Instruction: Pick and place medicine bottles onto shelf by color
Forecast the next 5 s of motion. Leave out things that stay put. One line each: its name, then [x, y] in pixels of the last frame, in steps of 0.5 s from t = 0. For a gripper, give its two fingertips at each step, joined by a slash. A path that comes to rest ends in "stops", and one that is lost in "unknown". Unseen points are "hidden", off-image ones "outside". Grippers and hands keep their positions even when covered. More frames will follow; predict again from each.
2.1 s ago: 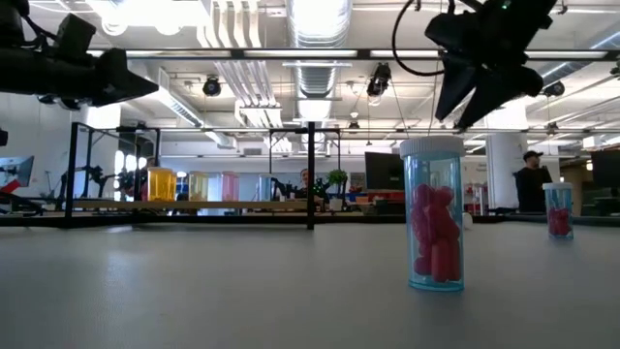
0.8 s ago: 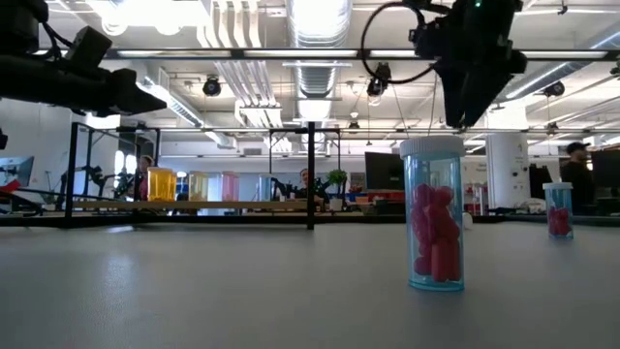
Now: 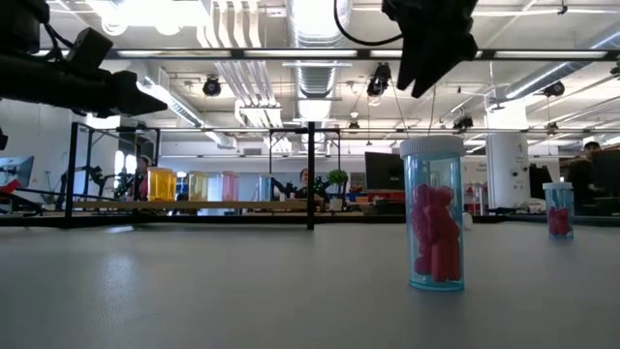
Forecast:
robot's left gripper: [155, 110]/[165, 112] [144, 91]/[155, 89] [145, 91]/[155, 89] [147, 95]/[157, 94] stops
robot's right gripper: [408, 87]/[418, 97] [450, 110]/[462, 114] [486, 119]/[501, 121] [500, 121]/[521, 123] [504, 121]/[526, 123] [513, 121]/[540, 124] [524, 150]/[551, 149] [520, 179]/[564, 176] [506, 204]/[580, 206] [510, 221]/[585, 228] [526, 228]/[565, 232]

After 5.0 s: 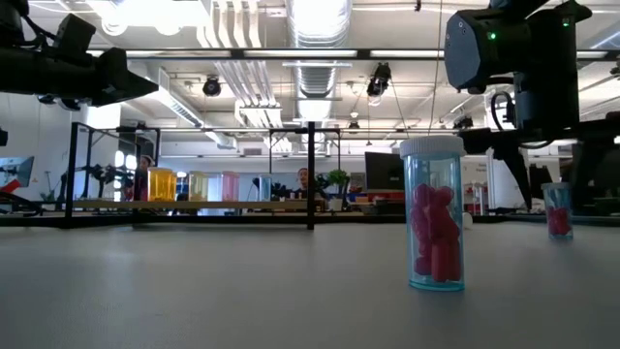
blue bottle with red pills: [558, 210] [552, 209] [508, 210] hidden hidden [310, 164] [284, 154] [279, 132] [263, 116] [257, 151] [261, 180]
robot's right gripper: [526, 228]/[565, 232] [534, 230]/[557, 232] [481, 224]/[504, 231] [409, 198]/[425, 205] [343, 172]/[356, 177] [296, 152]/[308, 156] [280, 142]/[291, 145] [279, 122]/[289, 125] [267, 104]/[273, 104] [267, 127]/[270, 128] [252, 163]/[255, 162]

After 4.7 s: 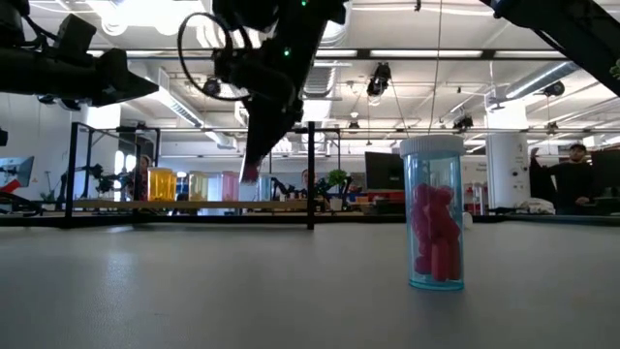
blue bottle with red pills: [254, 165] [266, 190] [280, 199] [289, 203] [294, 205] [294, 205] stops
robot's right gripper: [249, 145]/[252, 145] [258, 173]/[261, 171] [270, 186]/[277, 186] [278, 195]/[287, 196] [275, 193]/[286, 195] [278, 196]/[291, 200] [280, 199]/[293, 203] [270, 196]/[297, 204] [273, 185]/[314, 196] [301, 185]/[355, 196] [353, 159]/[427, 183]

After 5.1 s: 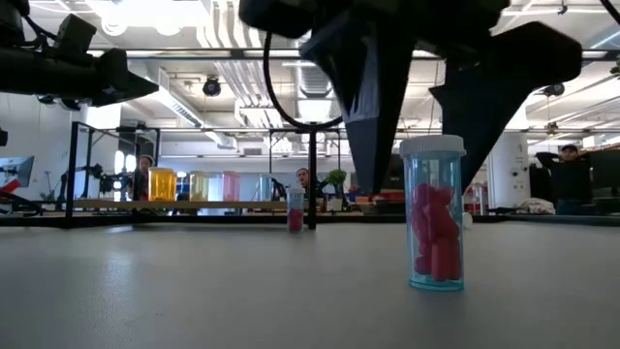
blue bottle with red pills: [433, 213] [433, 213] [433, 213] [429, 213] [422, 212] [399, 209] [378, 212] [378, 212] [378, 211] [379, 211] [348, 206]
robot's right gripper: [358, 151]/[432, 180] [383, 124]/[449, 168] [387, 125]/[432, 159] [397, 146]/[433, 170] [390, 145]/[415, 163] [320, 148]/[349, 162] [301, 172]/[313, 177] [285, 150]/[329, 171] [312, 147]/[366, 177] [331, 153]/[355, 167] [292, 160]/[314, 170]

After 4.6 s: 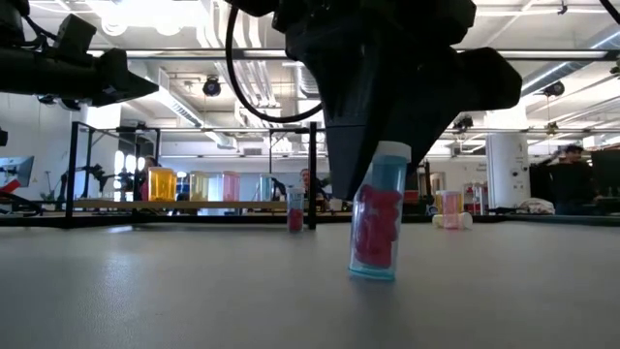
blue bottle with red pills: [379, 210] [341, 205] [303, 199] [293, 203] [295, 208] [291, 210] [286, 210] stops
robot's right gripper: [329, 151]/[355, 167] [277, 156]/[297, 165] [267, 170]/[279, 174] [270, 181]/[281, 184] [273, 190]/[285, 192] [267, 189]/[279, 191] [258, 186]/[278, 191] [251, 172]/[288, 183] [256, 169]/[295, 181] [297, 172]/[331, 177] [337, 177]/[360, 178]

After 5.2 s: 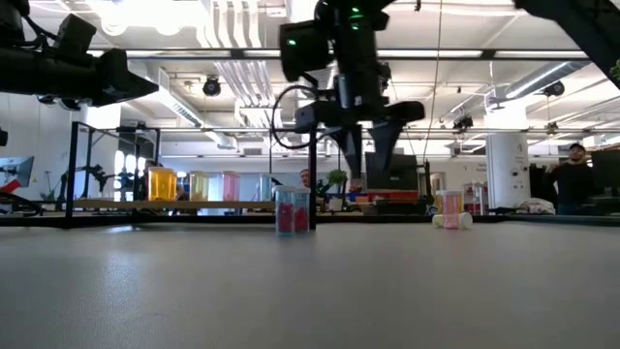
pink medicine bottle: [450, 210] [450, 210] [450, 210] [450, 210] [450, 210] [450, 210] [441, 209] [415, 207] [381, 207] [350, 209] [336, 207]
robot's right gripper: [357, 178]/[377, 179] [417, 170]/[439, 174] [428, 185]/[450, 190] [431, 202]/[454, 206] [431, 214]/[454, 217] [434, 215]/[445, 217] [424, 214]/[436, 216] [397, 207]/[409, 210] [357, 199]/[369, 203] [326, 198]/[338, 202] [314, 191]/[326, 195]

